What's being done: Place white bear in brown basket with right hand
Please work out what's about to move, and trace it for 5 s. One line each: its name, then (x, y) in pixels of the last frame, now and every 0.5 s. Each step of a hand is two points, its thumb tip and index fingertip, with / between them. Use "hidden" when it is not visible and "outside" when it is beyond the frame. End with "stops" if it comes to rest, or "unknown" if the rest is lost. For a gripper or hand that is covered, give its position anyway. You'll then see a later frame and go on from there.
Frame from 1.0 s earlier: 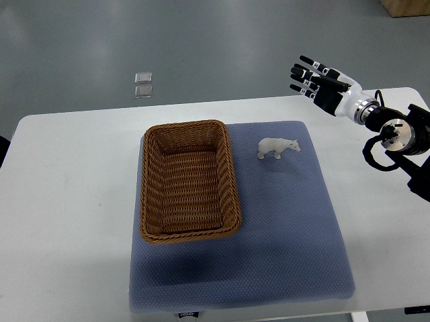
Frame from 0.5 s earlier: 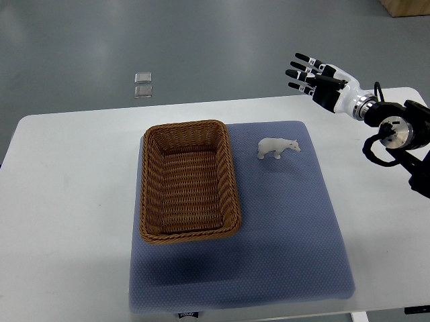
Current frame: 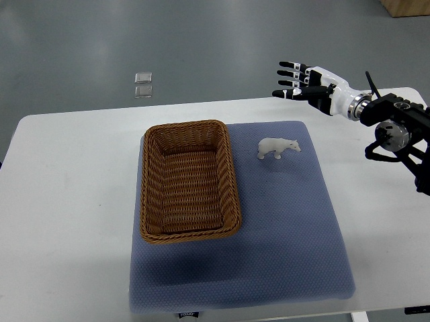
white toy bear: (278, 148) (278, 148) (278, 148) (278, 148) (278, 148) (278, 148) (277, 146) (267, 119) (206, 123) (195, 151) (201, 169)
black and white robot hand: (273, 94)/(278, 83) (269, 125)/(269, 94) (274, 145)/(257, 108) (272, 153)/(256, 117) (271, 157)/(256, 126) (273, 154)/(258, 137) (271, 151)/(258, 140) (261, 126)/(248, 114) (204, 129)/(187, 118) (194, 158)/(173, 141) (204, 163)/(175, 127)

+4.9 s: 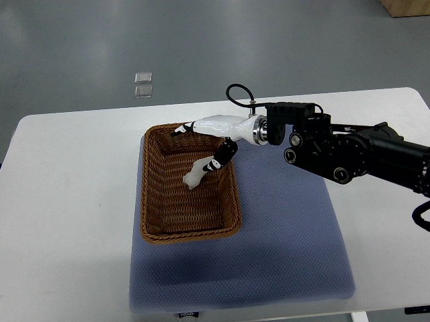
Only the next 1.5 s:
black and white robot hand: (204, 168)/(172, 134) (205, 141)/(189, 99) (239, 102)/(237, 90) (262, 92)/(261, 99)

